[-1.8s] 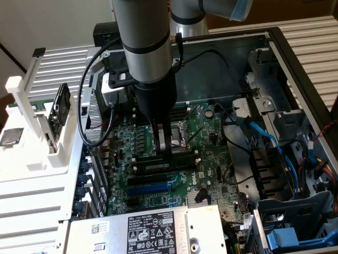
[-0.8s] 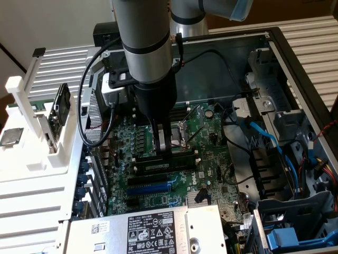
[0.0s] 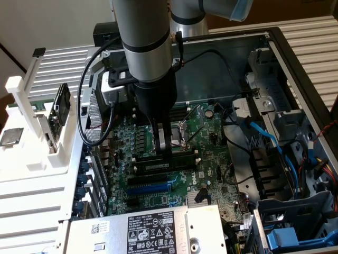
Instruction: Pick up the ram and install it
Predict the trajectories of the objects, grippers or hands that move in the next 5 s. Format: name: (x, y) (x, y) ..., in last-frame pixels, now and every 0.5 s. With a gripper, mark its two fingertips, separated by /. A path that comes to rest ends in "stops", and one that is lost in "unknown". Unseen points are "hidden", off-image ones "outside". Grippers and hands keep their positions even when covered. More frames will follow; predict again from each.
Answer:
black robot gripper: (167, 158)/(167, 156) (170, 158)/(170, 156) (172, 158)/(171, 155) (171, 154)/(171, 152) (171, 151)/(171, 148) (171, 151)/(171, 149) stops

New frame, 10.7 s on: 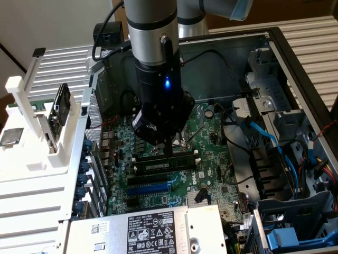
black robot gripper: (166, 156)/(170, 155) (166, 156)/(170, 155) (166, 156)/(170, 156) (166, 157)/(170, 156) (166, 157)/(169, 156) (165, 157)/(169, 156) (165, 157)/(169, 156) (168, 156)/(172, 156) (172, 156)/(175, 155) (175, 155)/(178, 155) (178, 155)/(181, 154)

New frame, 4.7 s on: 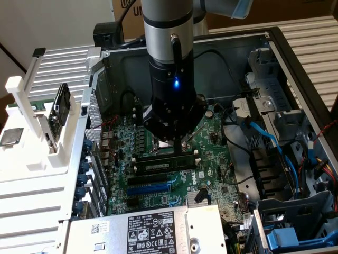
black robot gripper: (176, 155)/(180, 155) (179, 155)/(183, 154) (182, 154)/(186, 154) (183, 155)/(187, 154) (184, 156)/(188, 155) (184, 157)/(188, 156) stops

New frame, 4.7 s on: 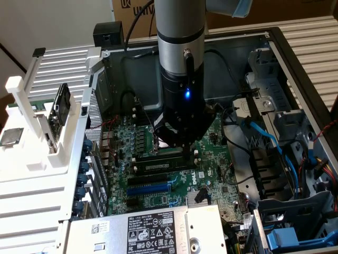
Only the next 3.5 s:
black robot gripper: (184, 160)/(188, 159) (182, 158)/(186, 158) (179, 157)/(183, 156) (177, 156)/(181, 155) (173, 155)/(177, 154) (170, 154)/(173, 153) (166, 153)/(170, 153) (163, 152)/(167, 152)

